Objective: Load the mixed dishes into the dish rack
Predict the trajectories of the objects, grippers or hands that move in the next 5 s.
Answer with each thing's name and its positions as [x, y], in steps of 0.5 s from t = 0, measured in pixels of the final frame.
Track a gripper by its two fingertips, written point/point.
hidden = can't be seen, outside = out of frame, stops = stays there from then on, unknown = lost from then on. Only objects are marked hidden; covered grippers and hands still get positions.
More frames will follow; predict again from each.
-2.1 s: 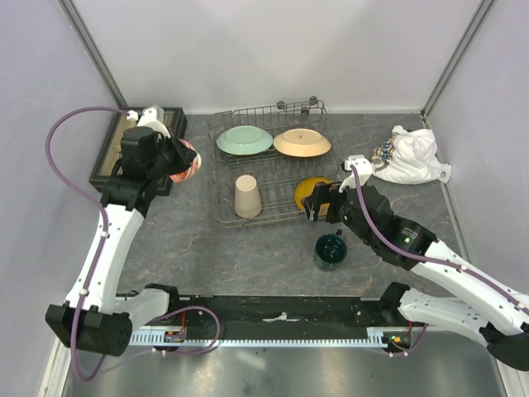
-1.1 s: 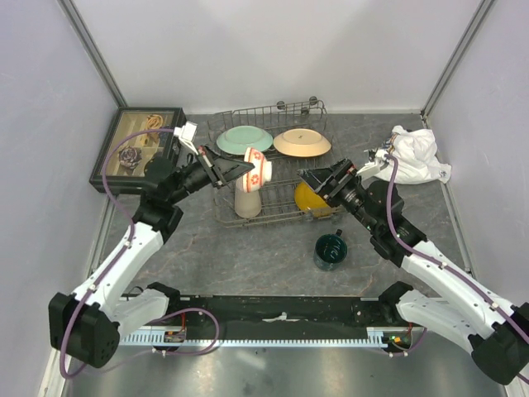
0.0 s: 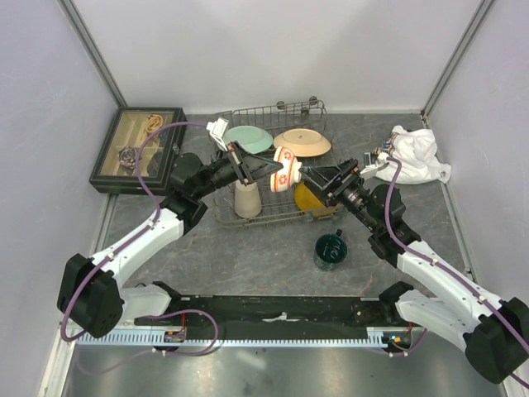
white bowl with red pattern: [285, 170] [290, 173] [291, 174] [292, 174] [294, 175] [297, 176] [296, 174] [296, 171] [295, 174] [292, 183] [285, 182]
robot's left gripper: [282, 164]/[282, 164] [289, 168]/[289, 168] [291, 167]/[291, 167] [292, 167]/[292, 167] [291, 167]/[294, 166] [287, 174]/[293, 172] [274, 163]/[284, 162] [229, 167]/[251, 167] [213, 176]/[238, 176] [208, 178]/[234, 177] [204, 177]/[230, 176]
robot's right gripper: [301, 169]/[305, 181] [303, 169]/[305, 180] [304, 172]/[305, 179] [305, 173]/[306, 180] [306, 174]/[306, 181] [310, 173]/[311, 180] [308, 178]/[314, 185] [305, 164]/[317, 167] [293, 168]/[308, 165] [287, 177]/[301, 173] [279, 175]/[292, 170]

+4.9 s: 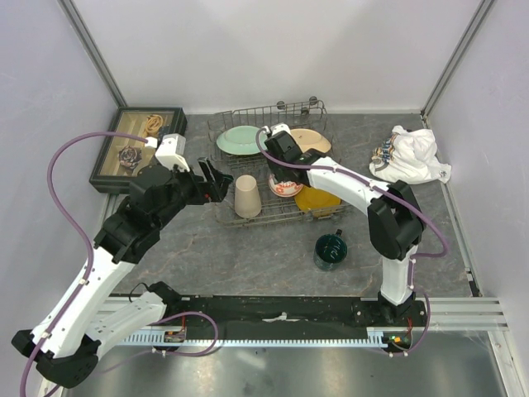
white bowl with red pattern: [285, 182] [280, 184] [272, 184] [262, 188] [260, 190] [256, 190] stops
beige tumbler: [247, 197] [247, 197] [247, 197] [244, 202] [243, 204] stops
robot's left gripper: [204, 177]/[231, 176] [202, 178]/[229, 177] [201, 180]/[227, 179] [200, 180]/[226, 179] [199, 180]/[225, 179] [198, 180]/[224, 179] [197, 180]/[224, 179] [196, 182]/[223, 180] [197, 182]/[224, 181] [243, 192]/[267, 199] [286, 223]/[310, 237]
robot's right gripper: [280, 175]/[293, 170] [274, 178]/[287, 173] [265, 177]/[278, 172] [256, 181]/[268, 174] [253, 183]/[265, 176] [249, 183]/[261, 176] [249, 183]/[262, 175] [254, 171]/[275, 163] [278, 160]/[302, 157] [327, 206]/[353, 211] [352, 218]/[371, 226]

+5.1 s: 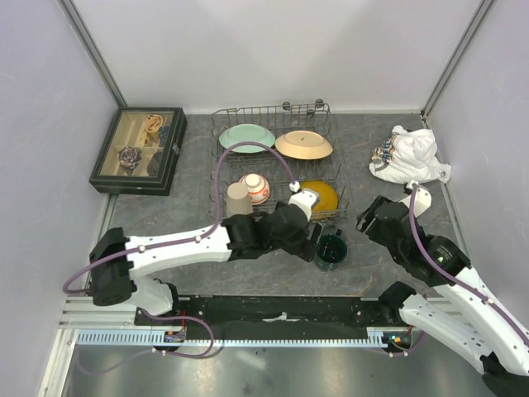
dark green mug: [331, 251] [331, 251] [331, 251] [330, 251] [327, 251] [322, 251] [301, 240] [304, 241] [307, 241] stops
robot's left gripper: [293, 232]/[318, 246] [302, 235]/[328, 246] [309, 239]/[324, 245] [313, 242]/[321, 245] [318, 246]/[318, 246] [310, 242]/[310, 242] [289, 231]/[289, 231] [292, 231]/[292, 231] [295, 230]/[295, 230] [298, 231]/[298, 231] [297, 228]/[304, 231]
robot's right gripper: [359, 217]/[377, 226] [365, 216]/[383, 226] [367, 216]/[386, 226] [369, 216]/[388, 226] [370, 216]/[389, 226] [375, 209]/[396, 219] [358, 203]/[376, 207] [337, 213]/[350, 211] [323, 226]/[334, 222] [321, 226]/[325, 224] [323, 226]/[323, 226]

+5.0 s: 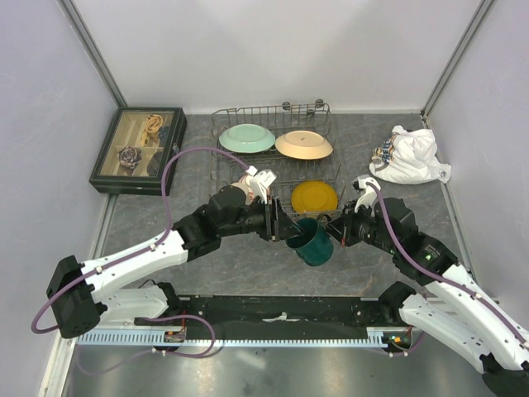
robot's left gripper: [297, 228]/[304, 231] [278, 211]/[293, 217] [274, 213]/[289, 225] [284, 218]/[296, 232] [283, 213]/[294, 228] [287, 219]/[297, 234] [292, 225]/[301, 238] [299, 231]/[303, 238] [305, 238]/[305, 239] [306, 239]/[307, 240] [303, 243]/[304, 244]
robot's right gripper: [323, 226]/[323, 226] [325, 227]/[325, 227] [322, 221]/[322, 221] [321, 222]/[321, 222] [320, 225]/[320, 225] [317, 224]/[317, 224] [316, 220]/[316, 220] [316, 219]/[316, 219] [316, 220]/[316, 220] [316, 220]/[316, 220] [315, 216]/[319, 215]

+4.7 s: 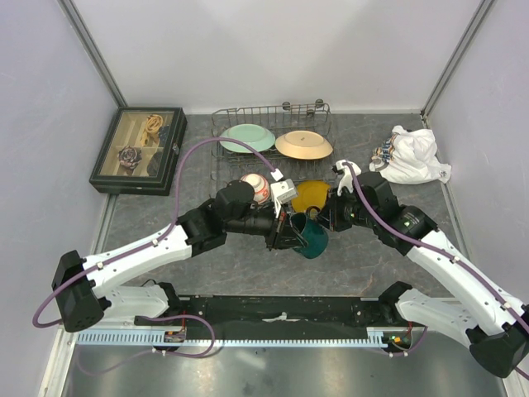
dark green mug: [308, 234] [300, 238] [295, 241] [296, 238] [295, 233] [295, 235] [297, 230] [299, 227] [300, 224] stops
robot's left gripper: [306, 241]/[307, 242] [297, 247]/[298, 247] [297, 246]/[298, 247] [293, 232]/[294, 233] [291, 229]/[290, 229] [289, 234]/[289, 234] [292, 232]/[292, 232] [293, 228]/[292, 229] stops
robot's right gripper: [315, 219]/[317, 218] [314, 215]/[320, 213] [316, 214]/[329, 210] [324, 208]/[341, 204] [327, 204]/[348, 202] [314, 208]/[327, 216] [312, 203]/[321, 212] [309, 203]/[317, 211] [307, 204]/[312, 208] [306, 205]/[307, 208] [307, 206]/[307, 206]

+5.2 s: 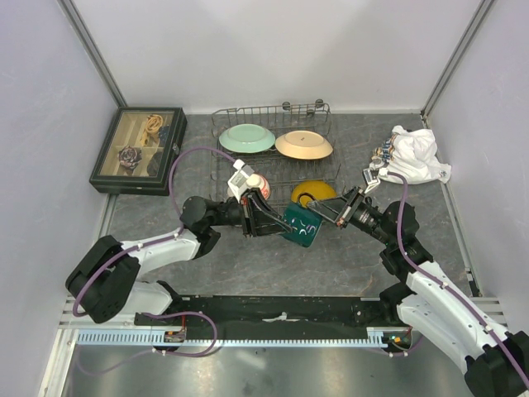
dark green mug: [302, 223] [299, 228] [302, 229] [306, 222] [315, 185] [301, 175] [293, 183] [288, 191] [284, 197] [282, 200] [281, 201]
robot's left gripper: [293, 227]/[293, 227] [296, 221]/[293, 228] [289, 218]/[286, 229] [269, 198]/[269, 215] [237, 187]/[251, 198] [222, 195]/[239, 203] [206, 197]/[225, 203] stops
robot's right gripper: [307, 205]/[307, 206] [307, 209]/[307, 210] [310, 210]/[311, 211] [315, 206]/[316, 207] [322, 164]/[323, 164] [303, 156]/[304, 155] [288, 166]/[290, 165] [288, 174]/[289, 173] [282, 180]/[284, 180] [281, 187]/[283, 186] [271, 189]/[286, 185]

